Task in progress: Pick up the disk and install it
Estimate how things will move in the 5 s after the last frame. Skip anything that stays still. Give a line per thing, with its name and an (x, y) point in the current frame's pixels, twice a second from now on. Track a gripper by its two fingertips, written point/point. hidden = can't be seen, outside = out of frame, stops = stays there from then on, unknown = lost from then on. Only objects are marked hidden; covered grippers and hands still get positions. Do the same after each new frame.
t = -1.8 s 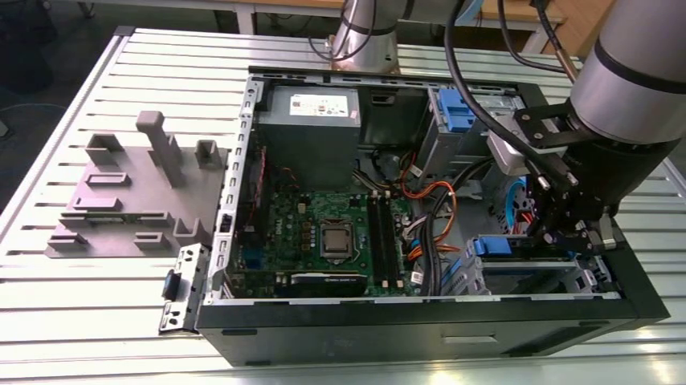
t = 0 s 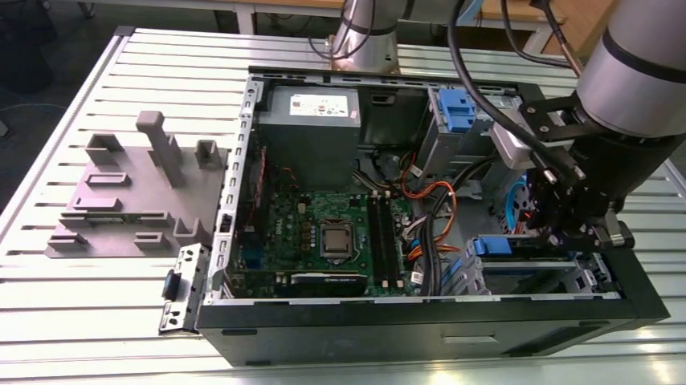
gripper: (537, 228)/(546, 246) (537, 226)/(546, 244) (538, 226)/(546, 243) (541, 231)/(544, 237) (544, 234)/(544, 234) (546, 235)/(546, 235) (545, 235)/(546, 236) (546, 237)/(546, 237) (546, 237)/(547, 238) (547, 234)/(547, 235) (551, 231)/(551, 232)

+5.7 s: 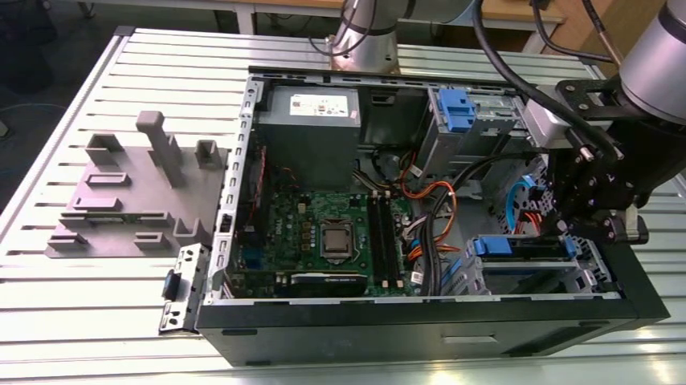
gripper: (551, 231)/(551, 232) (551, 231)/(551, 232) (546, 231)/(546, 232) (545, 231)/(545, 232) (548, 227)/(549, 227) (555, 219)/(555, 219) (551, 215)/(551, 216) (547, 211)/(547, 212) (545, 202)/(546, 203) (542, 194)/(542, 194) (539, 190)/(539, 190)

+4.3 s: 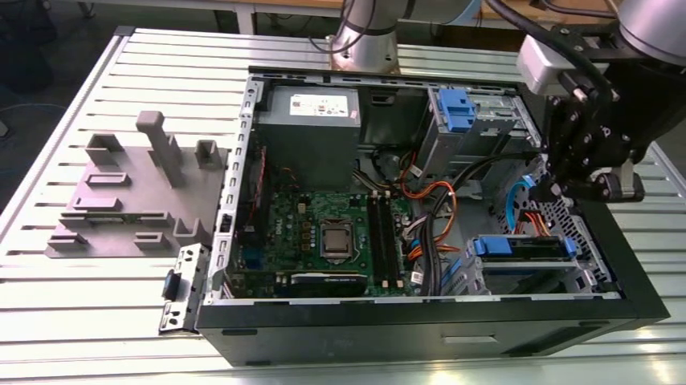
gripper: (544, 196)/(544, 196) (540, 191)/(541, 191) (537, 188)/(538, 188) (536, 185)/(537, 186) (534, 181)/(539, 191) (533, 182)/(537, 192) (531, 187)/(535, 197) (530, 188)/(535, 198) (531, 191)/(533, 196) (531, 193)/(533, 197) (532, 203)/(534, 207)

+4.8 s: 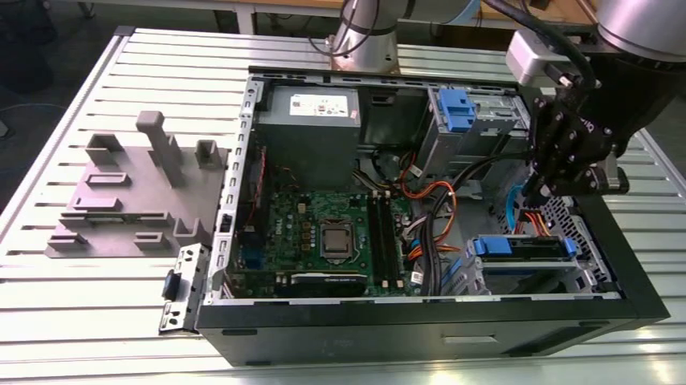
gripper: (532, 199)/(534, 203) (533, 208)/(535, 212) (533, 208)/(535, 213) (533, 209)/(535, 213) (535, 215)/(537, 219) (534, 218)/(536, 223) (530, 217)/(532, 222) (530, 220)/(532, 225) (531, 220)/(533, 225) (531, 222)/(533, 227) (529, 226)/(531, 231)

